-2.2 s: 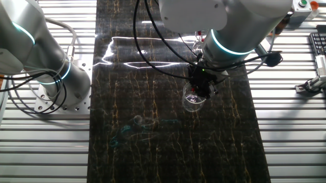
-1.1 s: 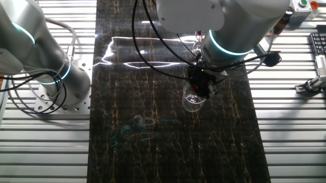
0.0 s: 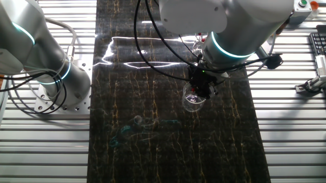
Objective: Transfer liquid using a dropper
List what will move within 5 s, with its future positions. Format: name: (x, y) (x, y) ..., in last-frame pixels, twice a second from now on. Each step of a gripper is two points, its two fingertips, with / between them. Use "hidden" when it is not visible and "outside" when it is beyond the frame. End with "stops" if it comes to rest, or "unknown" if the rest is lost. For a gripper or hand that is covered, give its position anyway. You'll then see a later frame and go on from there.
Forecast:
gripper: (193, 91)/(194, 93) (193, 92)/(194, 94) (193, 92)/(194, 94) (193, 92)/(194, 94) (192, 91)/(195, 96) (192, 92)/(195, 97) (188, 94)/(192, 99) (190, 95)/(194, 100) (191, 95)/(194, 100) (188, 94)/(191, 99) (188, 92)/(191, 97)

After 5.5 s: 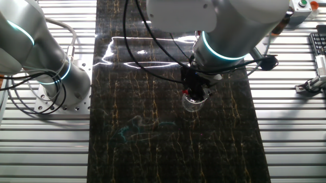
glass dropper with red bulb: (191, 97) (191, 97) (191, 97) (191, 97) (191, 97) (191, 97) (191, 96) (191, 95) (191, 94) (191, 91) (191, 89)
gripper: (185, 91)/(188, 96) (183, 89)/(186, 94) (183, 90)/(186, 94) (183, 90)/(186, 95) (185, 92)/(185, 93) (185, 92)/(185, 92) (185, 91)/(185, 92) (184, 91)/(185, 91) (184, 89)/(184, 89) (184, 86)/(184, 86) (183, 81)/(183, 82)

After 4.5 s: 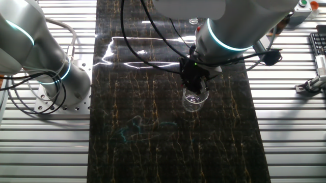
glass dropper with red bulb: (191, 91) (191, 89) (192, 84) (197, 75) (197, 67) (200, 60) (203, 54) (207, 48) (209, 44) stops
gripper: (184, 86)/(184, 86) (183, 81)/(183, 82) (184, 75)/(185, 75) (189, 64)/(189, 65) (191, 57)/(191, 58) (191, 53)/(191, 54) (198, 45)/(198, 46) (203, 37)/(204, 37) stops

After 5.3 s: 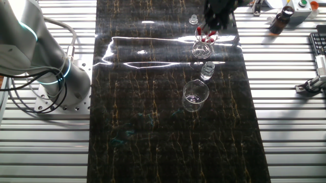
glass dropper with red bulb: (208, 38) (205, 26) (204, 22) (203, 19) (203, 23) (204, 28) (204, 33) (204, 37) (205, 39) stops
gripper: (204, 28)/(204, 28) (200, 18)/(201, 18) (200, 12)/(200, 12) (199, 10)/(199, 10) (198, 15)/(198, 15) (200, 21)/(200, 22) (200, 27)/(200, 27) (200, 31)/(200, 31) (202, 31)/(202, 32) (203, 33)/(203, 33) (204, 34)/(204, 35)

